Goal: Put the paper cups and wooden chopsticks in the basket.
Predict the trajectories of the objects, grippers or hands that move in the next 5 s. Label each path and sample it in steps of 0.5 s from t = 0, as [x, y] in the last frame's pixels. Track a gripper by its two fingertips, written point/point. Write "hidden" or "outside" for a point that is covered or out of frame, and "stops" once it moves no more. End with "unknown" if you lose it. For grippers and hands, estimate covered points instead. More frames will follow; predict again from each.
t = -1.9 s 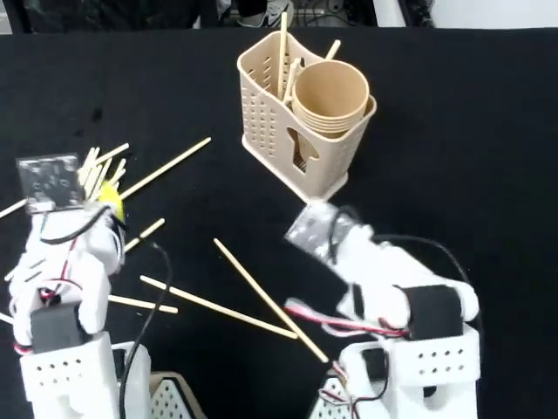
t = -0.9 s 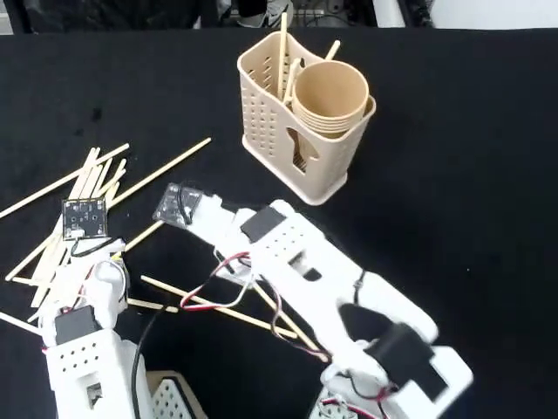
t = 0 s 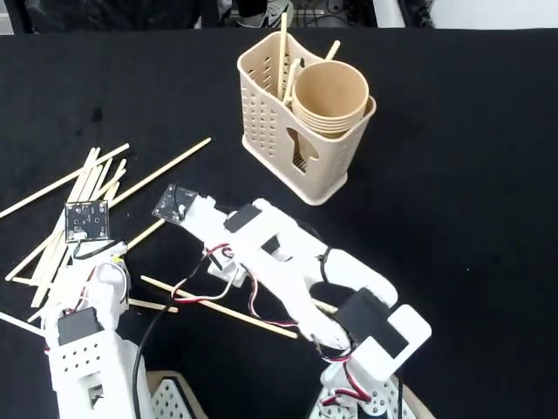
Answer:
wooden chopstick: [266, 280] [280, 266] [252, 186] [247, 77] [310, 39] [310, 59] [310, 79] stops
wooden chopstick: [219, 306] [219, 306] [219, 306] [219, 306] [219, 306] [219, 306] [219, 306] [219, 306] [219, 306] [218, 306] [198, 318]
left gripper: [101, 265]/[120, 261] [101, 265]/[120, 261] [101, 265]/[120, 261] [101, 265]/[120, 261] [101, 265]/[120, 261] [103, 267]/[125, 261] [105, 269]/[130, 260] [119, 286]/[157, 268] [141, 294]/[183, 276] [146, 293]/[178, 274] [146, 284]/[166, 271]
right gripper: [242, 274]/[248, 266] [237, 248]/[244, 240] [223, 168]/[234, 160] [234, 55]/[249, 49] [306, 0]/[318, 0] [309, 14]/[336, 5] [312, 28]/[354, 10] [416, 105]/[428, 102] [414, 178]/[426, 174] [390, 199]/[401, 197] [379, 203]/[390, 201]

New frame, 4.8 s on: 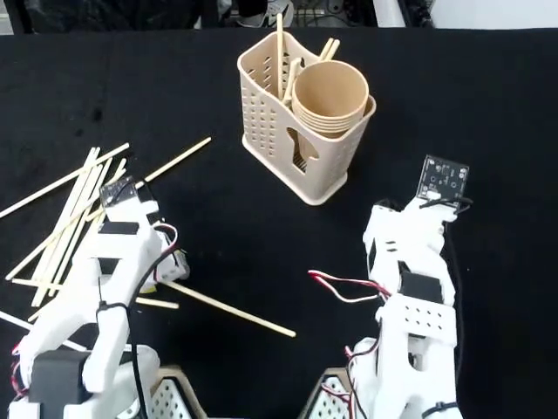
wooden chopstick: [218, 305] [168, 337] [161, 233] [180, 127] [216, 38] [253, 40] [276, 66] [281, 82] [285, 98] stops
wooden chopstick: [95, 293] [77, 308] stops
left gripper: [146, 291]/[173, 272] [146, 274]/[155, 269] [138, 180]/[148, 176] [160, 81]/[172, 79] [202, 0]/[216, 0] [243, 0]/[256, 0] [254, 7]/[266, 6] [186, 40]/[211, 37] [118, 74]/[156, 67] [123, 132]/[162, 137] [129, 190]/[167, 208]
right gripper: [379, 203]/[390, 201] [379, 203]/[390, 201] [375, 206]/[385, 205] [372, 203]/[382, 201] [371, 197]/[380, 194] [371, 197]/[380, 194] [370, 197]/[379, 194] [366, 198]/[376, 195] stops

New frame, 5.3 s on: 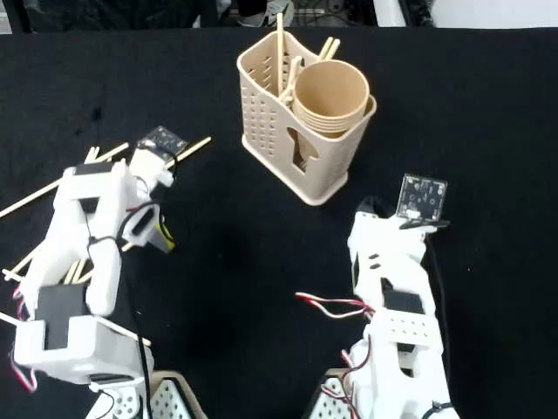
wooden chopstick: [97, 271] [97, 256] [98, 240] [99, 151] [182, 45] [259, 50] [276, 80] [279, 98] stops
wooden chopstick: [77, 308] [79, 310] [82, 312] hidden [82, 347] stops
left gripper: [133, 225]/[171, 250] [136, 215]/[161, 229] [139, 205]/[151, 208] [89, 100]/[100, 97] [148, 15]/[161, 14] [247, 9]/[259, 9] [260, 32]/[291, 34] [175, 71]/[218, 78] [39, 162]/[77, 175] [22, 271]/[70, 277] [13, 310]/[47, 299]

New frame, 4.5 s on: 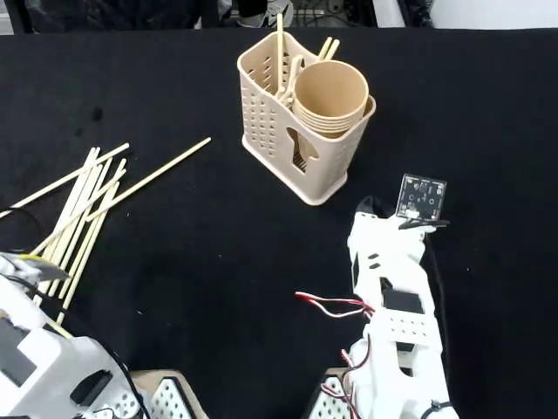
wooden chopstick: [82, 347] [82, 347] [85, 340] [86, 339] [86, 339] [86, 339] [86, 339] [93, 335] [100, 331] [100, 331] hidden
wooden chopstick: hidden hidden hidden [21, 324] [20, 321] [19, 319] [18, 319] hidden [4, 237] [67, 116] [173, 19]
left gripper: [22, 271]/[70, 277] [13, 310]/[47, 299] [16, 319]/[45, 301] [0, 336]/[10, 323] [0, 332]/[7, 318] [0, 326]/[3, 312] [0, 318]/[0, 308] outside [0, 227]/[0, 223] [44, 97]/[51, 93] [143, 4]/[155, 3]

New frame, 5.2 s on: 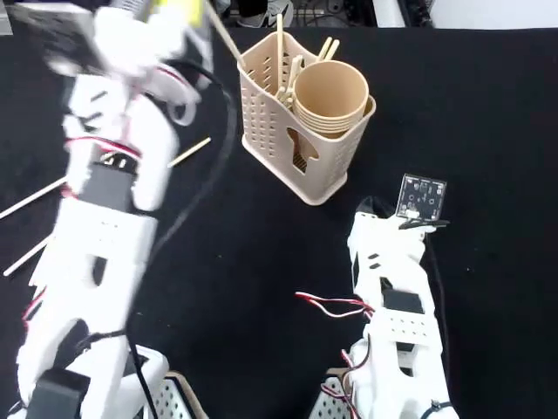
wooden chopstick: hidden [100, 331] [100, 331] [100, 331] [100, 331] [100, 331] [100, 331] [94, 329] [74, 309] [49, 198] [97, 59]
wooden chopstick: [209, 10] [257, 29] [268, 52] [302, 79] stops
left gripper: [181, 0]/[194, 0] [246, 2]/[259, 2] [248, 18]/[269, 20] [203, 54]/[260, 58] [77, 153]/[122, 165] [54, 238]/[98, 243] [56, 269]/[92, 263] [58, 283]/[79, 275] [42, 265]/[52, 259] [12, 173]/[22, 168] [66, 48]/[75, 45]

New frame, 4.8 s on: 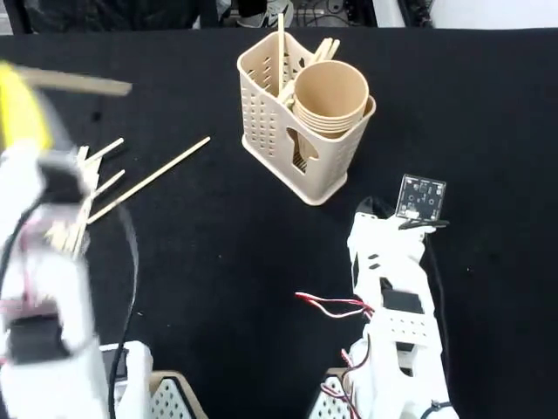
wooden chopstick: [39, 78] [214, 23] [249, 72] [271, 109] stops
wooden chopstick: [149, 179] [149, 179] [149, 179] hidden [149, 179] [149, 179] [134, 165] [116, 166] [123, 115] [92, 76] [81, 48]
wooden chopstick: [63, 223] [63, 223] [63, 223] [63, 223] [63, 223] [63, 223] [66, 227] [70, 229] [74, 223] [102, 167] [135, 122]
left gripper: [0, 66]/[7, 63] [199, 10]/[212, 9] [232, 37]/[258, 38] [231, 62]/[287, 65] [78, 103]/[119, 108] [85, 175]/[120, 194] [105, 185]/[118, 191] [99, 190]/[110, 194] [100, 164]/[112, 168] [96, 126]/[108, 125] [107, 98]/[120, 94]

